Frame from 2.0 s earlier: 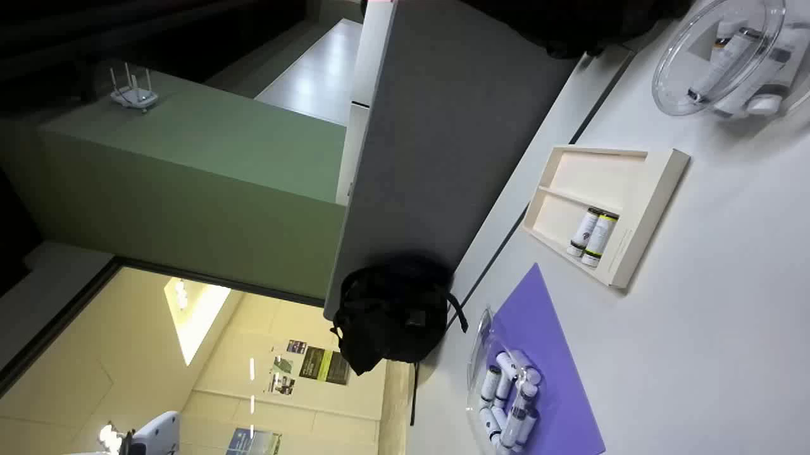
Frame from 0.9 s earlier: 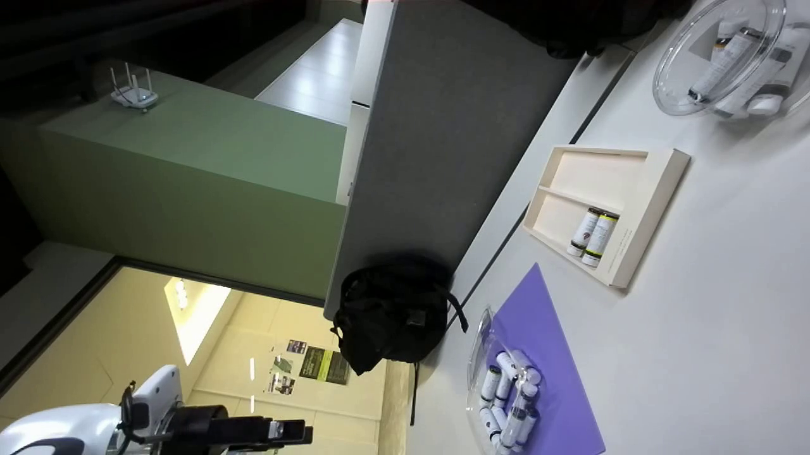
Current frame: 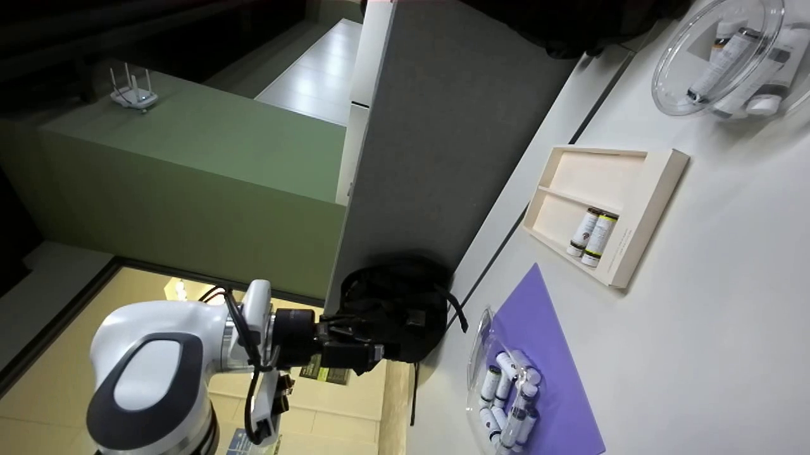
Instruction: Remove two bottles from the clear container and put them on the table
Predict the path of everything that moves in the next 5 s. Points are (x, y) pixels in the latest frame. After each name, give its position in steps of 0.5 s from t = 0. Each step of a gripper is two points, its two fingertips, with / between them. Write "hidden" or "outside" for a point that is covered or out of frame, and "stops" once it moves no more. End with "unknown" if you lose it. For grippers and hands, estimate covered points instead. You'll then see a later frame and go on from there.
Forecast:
white bottle with dark cap: (504, 387) (504, 387) (504, 387) (504, 387) (504, 387) (505, 394) (508, 403) stops
white bottle with dark cap: (490, 385) (490, 385) (490, 385) (490, 385) (490, 385) (494, 391) (500, 398) stops
gripper: (398, 346)/(384, 328) (402, 346)/(388, 327) (457, 382)/(438, 360) (489, 397)/(468, 372) (507, 405)/(485, 377) (512, 412)/(491, 384) (498, 435)/(484, 408) (500, 426)/(486, 401) (505, 421)/(489, 395) (529, 418)/(510, 394) (533, 418)/(514, 396)

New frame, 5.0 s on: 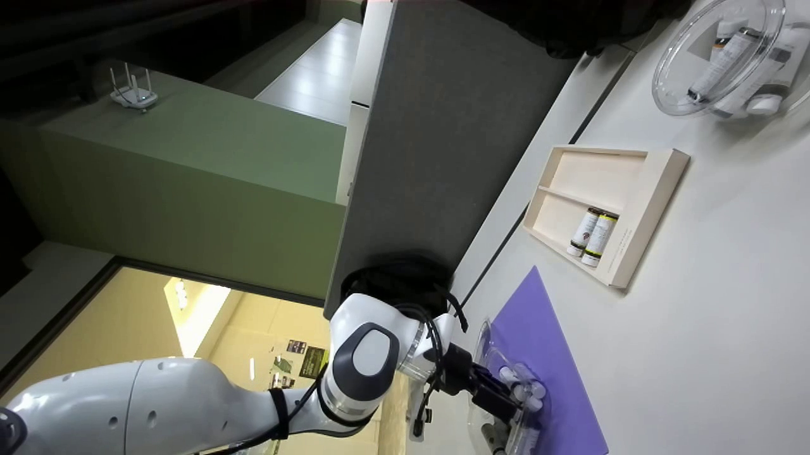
white bottle with dark cap: (509, 407) (511, 409) (513, 408) (515, 407) (515, 407) (515, 407) (515, 408) (515, 410) (517, 413) (522, 421) (526, 424)
clear plastic container: (505, 403) (506, 403) (507, 402) (507, 400) (508, 399) (508, 399) (508, 399) (508, 400) (508, 400) (512, 394) (517, 391)
gripper: (533, 418)/(514, 396) (543, 413)/(526, 397) (548, 405)/(539, 398) (545, 402)/(542, 400) (520, 407)/(517, 404) (496, 403)/(492, 399) (521, 417)/(508, 405) (532, 418)/(512, 402) (537, 405)/(515, 391) (546, 424)/(525, 409) (548, 411)/(533, 402)

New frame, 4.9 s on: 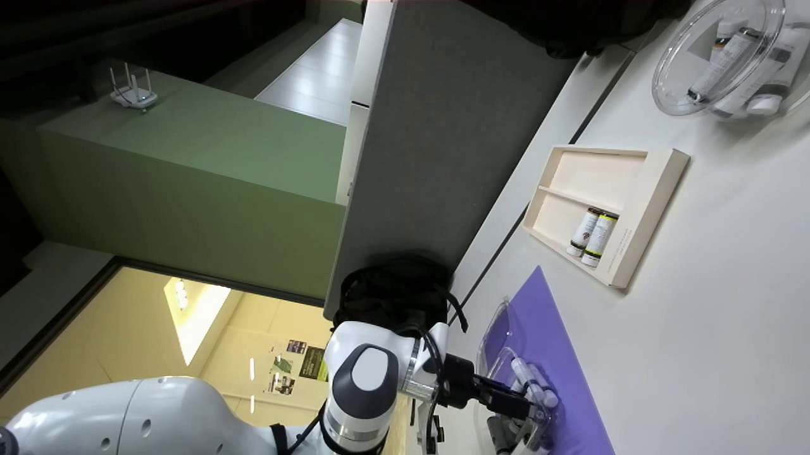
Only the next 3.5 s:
white bottle with dark cap: (526, 425) (524, 421) (506, 407) (474, 378) (517, 344) (577, 337) (611, 348) (618, 356)
white bottle with dark cap: (515, 406) (512, 408) (493, 395) (464, 362) (503, 329) (562, 320) (593, 328) (608, 334)
gripper: (548, 414)/(532, 404) (549, 404)/(540, 398) (523, 394)/(516, 387) (483, 360)/(477, 354) (523, 317)/(514, 310) (606, 315)/(591, 305) (639, 330)/(620, 317) (637, 339)/(603, 311)

